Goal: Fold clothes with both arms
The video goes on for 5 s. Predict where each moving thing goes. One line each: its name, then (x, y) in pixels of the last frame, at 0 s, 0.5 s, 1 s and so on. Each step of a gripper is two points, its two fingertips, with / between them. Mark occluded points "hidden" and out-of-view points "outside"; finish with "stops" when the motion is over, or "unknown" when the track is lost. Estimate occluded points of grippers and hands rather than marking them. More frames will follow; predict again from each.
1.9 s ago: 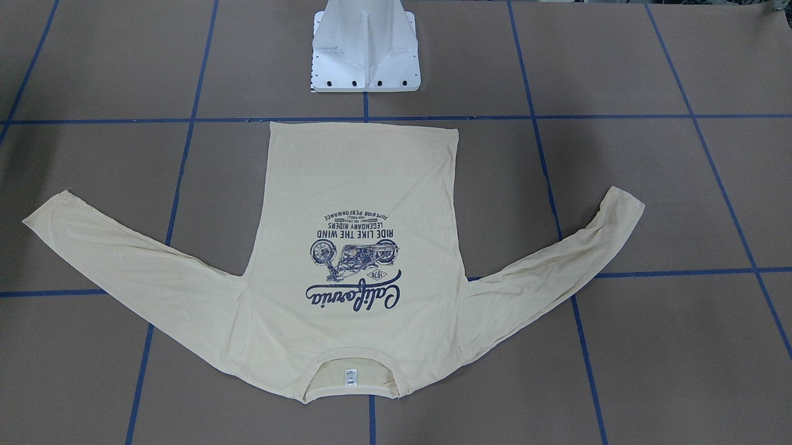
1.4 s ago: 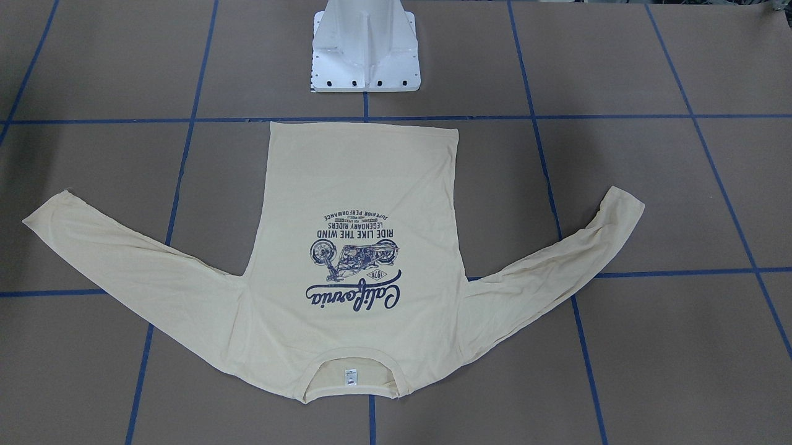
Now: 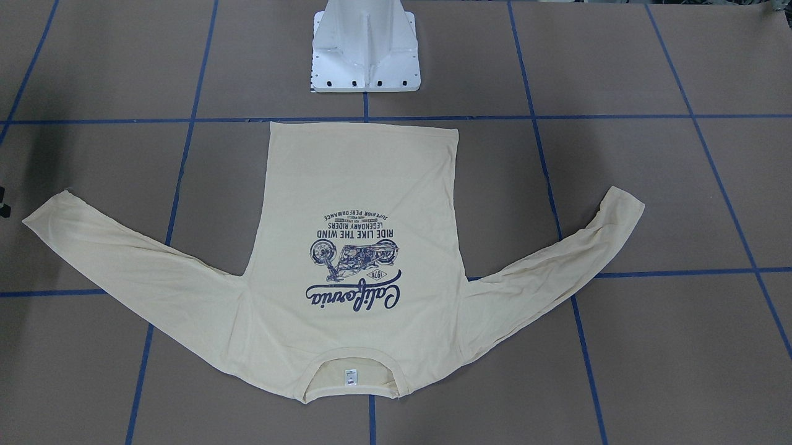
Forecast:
cream long-sleeved printed shirt: (346, 268) (346, 268) (346, 268) (346, 268) (346, 268) (346, 268) (347, 268) (347, 269) (348, 269) (354, 269) (366, 269)
robot's right gripper: (4, 214)/outside (56, 211)/(9, 222) (67, 203)/(22, 214) (65, 203)/(20, 213) (65, 203)/(21, 213) (61, 205)/(27, 213) (56, 209)/(45, 212) (47, 212)/(45, 212) (46, 210)/(45, 211) (90, 208)/(89, 208) (188, 198)/(187, 199)

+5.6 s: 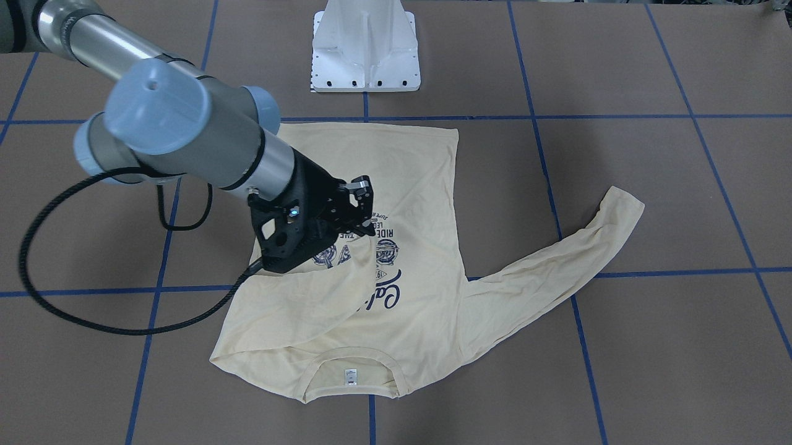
robot's left gripper: outside outside outside outside outside/(770, 206) (717, 211)/(675, 213) (652, 200)/(617, 206) (650, 202)/(618, 208) stops
robot's right gripper: (368, 232)/(366, 233) (401, 243)/(400, 244) (436, 244)/(425, 249) (458, 240)/(412, 257) (424, 228)/(372, 239) (336, 209)/(283, 219) (284, 193)/(230, 203) (280, 192)/(227, 202) stops

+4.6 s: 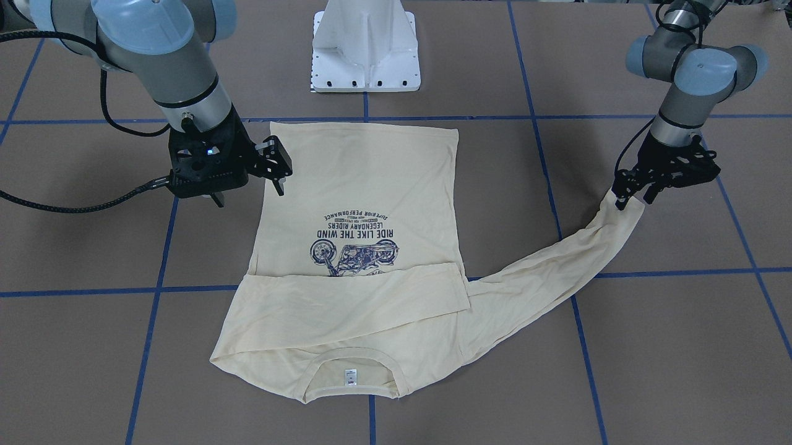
robot's left gripper: (645, 203)/(619, 208) (644, 203)/(619, 208) (644, 202)/(618, 207) (643, 203)/(621, 208) (642, 203)/(620, 207) (638, 203)/(621, 207) (627, 205)/(626, 205) (614, 193)/(613, 194) (585, 183)/(584, 183) (553, 187)/(552, 187) (418, 197)/(417, 197)
robot's right gripper: (280, 193)/(225, 204) (277, 194)/(222, 205) (275, 195)/(220, 205) (274, 195)/(219, 206) (272, 197)/(217, 207) (270, 197)/(215, 208) (268, 197)/(212, 208) (259, 199)/(203, 208) (212, 194)/(157, 200) (145, 188)/(90, 191) (111, 184)/(54, 187)

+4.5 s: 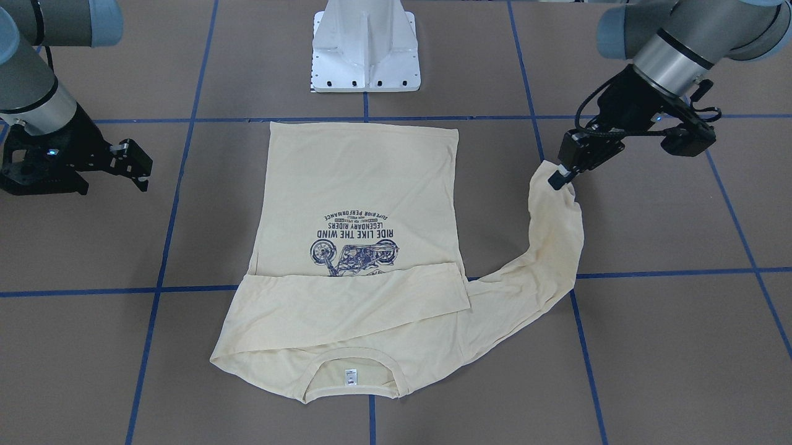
cream long-sleeved printed shirt: (377, 268) (369, 268) (360, 268) stops
robot's left gripper: (553, 187)/(552, 187) (418, 197)/(417, 197) (327, 233)/(326, 233) (313, 251)/(312, 251) (297, 232)/(286, 229) (308, 222)/(266, 203) (347, 200)/(301, 183) (416, 172)/(370, 158) (458, 149)/(410, 135) (459, 141)/(411, 126) (460, 140)/(412, 125)
robot's right gripper: (145, 188)/(90, 191) (111, 184)/(54, 187) (108, 183)/(52, 186) (109, 185)/(53, 188) (113, 188)/(58, 191) (121, 190)/(66, 194) (152, 183)/(99, 189) (232, 158)/(186, 162) (285, 135)/(244, 138) (290, 133)/(253, 136) (290, 129)/(260, 131)

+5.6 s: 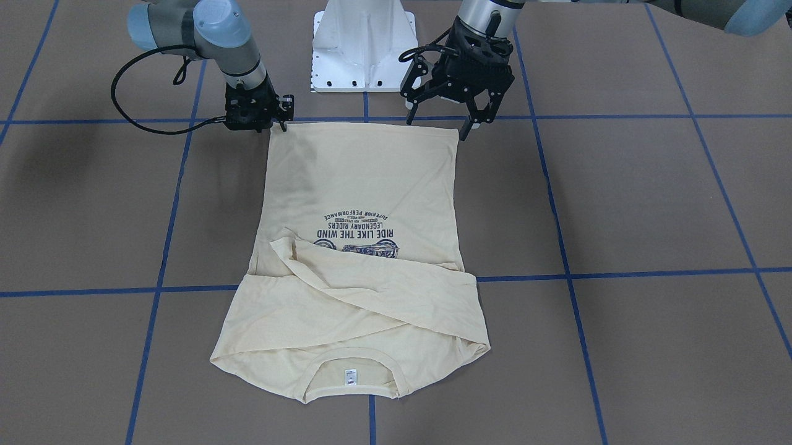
robot's left gripper: (459, 139)/(411, 123) (461, 135)/(413, 120) (463, 135)/(415, 121) (476, 138)/(430, 129) (458, 123)/(420, 123) (457, 124)/(421, 126) (454, 129)/(427, 131) (455, 131)/(430, 133) (454, 133)/(435, 135) (454, 133)/(439, 135) (448, 132)/(447, 132)
robot's right gripper: (284, 129)/(261, 131) (278, 129)/(268, 130) (275, 127)/(274, 127) (279, 122)/(278, 122) (279, 122)/(279, 122) (279, 120)/(279, 120) (277, 121)/(277, 121) stops

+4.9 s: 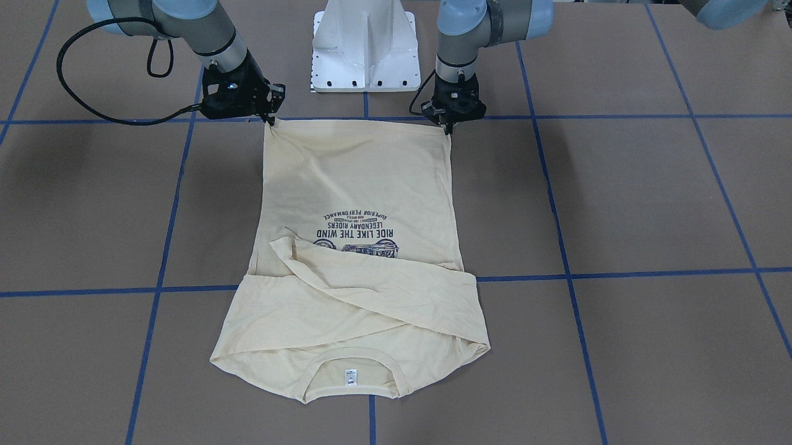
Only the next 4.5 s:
cream long-sleeved printed shirt: (353, 266) (353, 244) (354, 222) (354, 205) (354, 205) (354, 226) (355, 247) (355, 260) stops
robot's left gripper: (449, 132)/(447, 133) (446, 117)/(446, 117) (449, 85)/(448, 85) (457, 61)/(457, 61) (453, 60)/(453, 60) (466, 96)/(465, 96) (479, 173)/(478, 173) (480, 234)/(479, 235) (476, 276)/(475, 276) (482, 298)/(482, 298)
robot's right gripper: (272, 124)/(271, 124) (267, 119)/(266, 119) (258, 91)/(257, 91) (257, 61)/(256, 62) (251, 82)/(250, 82) (243, 118)/(242, 119) (236, 159)/(235, 159) (232, 216)/(232, 216) (244, 257)/(243, 257) (243, 286)/(242, 286)

